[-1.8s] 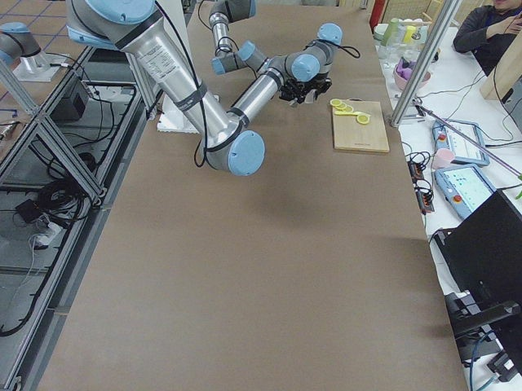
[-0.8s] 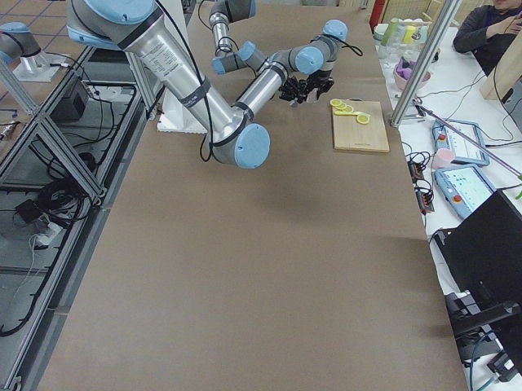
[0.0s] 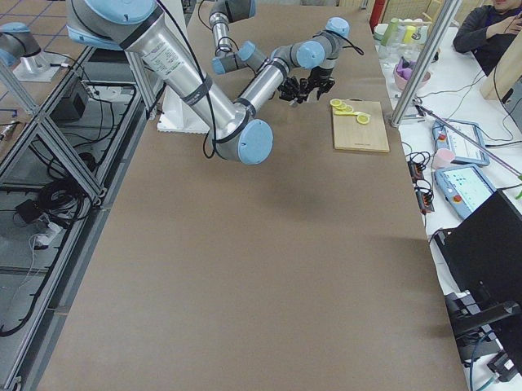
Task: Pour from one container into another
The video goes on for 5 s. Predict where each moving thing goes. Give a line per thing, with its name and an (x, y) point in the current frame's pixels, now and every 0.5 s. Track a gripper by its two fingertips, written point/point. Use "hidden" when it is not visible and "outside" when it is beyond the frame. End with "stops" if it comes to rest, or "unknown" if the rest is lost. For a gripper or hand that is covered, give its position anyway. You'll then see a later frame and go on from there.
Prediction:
steel jigger: (294, 97) (294, 97) (294, 97) (295, 97) (295, 98) (295, 98) (295, 98) (296, 98) (296, 99) (298, 92) (300, 79)
robot's left gripper: (304, 98)/(302, 101) (304, 98)/(302, 101) (304, 98)/(303, 101) (304, 98)/(303, 101) (304, 99)/(303, 102) (305, 100)/(304, 103) (306, 100)/(304, 103) (306, 100)/(304, 103) (306, 101)/(304, 103) (307, 98)/(305, 101) (310, 79)/(310, 82)
robot's right gripper: (305, 100)/(316, 99) (306, 100)/(316, 99) (305, 100)/(316, 100) (305, 101)/(316, 100) (305, 96)/(315, 96) (302, 97)/(312, 96) (302, 98)/(312, 97) (306, 99)/(316, 98) (307, 100)/(318, 98) (309, 105)/(320, 103) (312, 116)/(323, 115)

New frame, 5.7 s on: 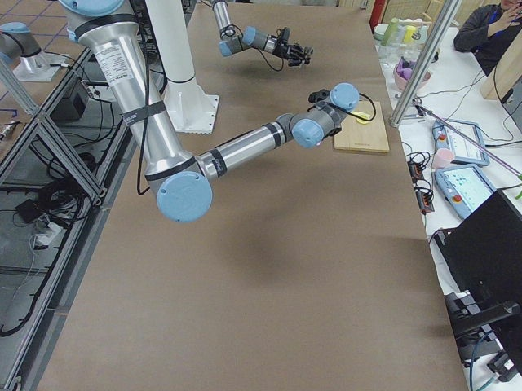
steel jigger: (302, 57) (296, 46) (294, 41) (293, 39) (292, 37) (292, 36) (292, 36) (291, 36) (290, 39) (288, 43) (287, 46)
robot's left gripper: (310, 59)/(309, 62) (303, 48)/(302, 50) (298, 40)/(297, 42) (297, 38)/(296, 40) (297, 39)/(297, 41) (298, 36)/(298, 39) (297, 35)/(297, 38) (296, 36)/(296, 39) (294, 40)/(294, 42) (291, 43)/(291, 46) (290, 47)/(291, 49)
robot's right gripper: (309, 139)/(321, 138) (313, 157)/(325, 156) (314, 167)/(327, 165) (310, 170)/(322, 169) (300, 169)/(312, 168) (288, 170)/(300, 169) (278, 171)/(290, 172) (274, 170)/(285, 170) (270, 171)/(281, 172) (266, 173)/(277, 174) (262, 176)/(273, 176)

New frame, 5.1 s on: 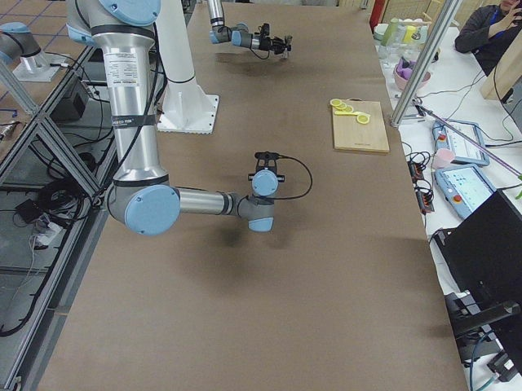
robot's left gripper: (290, 47)/(290, 49) (290, 48)/(290, 50) (289, 49)/(289, 51) (287, 46)/(288, 54) (282, 42)/(282, 51) (274, 31)/(273, 40) (274, 24)/(272, 32) (276, 15)/(274, 22) (275, 15)/(273, 21) (270, 19)/(268, 23) (272, 19)/(273, 20)
robot's right gripper: (262, 176)/(273, 176) (261, 176)/(272, 176) (258, 176)/(275, 177) (256, 177)/(276, 178) (255, 177)/(276, 178) (258, 179)/(278, 181) (262, 179)/(283, 181) (262, 173)/(283, 175) (273, 163)/(295, 167) (297, 157)/(320, 164) (325, 178)/(345, 191)

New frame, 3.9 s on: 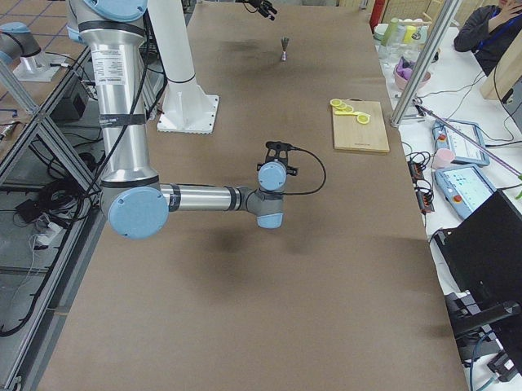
robot's left gripper: (276, 14)/(273, 20) (272, 18)/(269, 22) (271, 20)/(271, 22) (273, 17)/(275, 18) (273, 8)/(273, 12) outside/(277, 4) outside outside outside outside outside
robot's right gripper: (268, 166)/(290, 169) (289, 157)/(312, 164) (320, 168)/(341, 180) (326, 202)/(341, 220) (310, 228)/(318, 252) (302, 248)/(306, 274) (296, 249)/(299, 278) stops

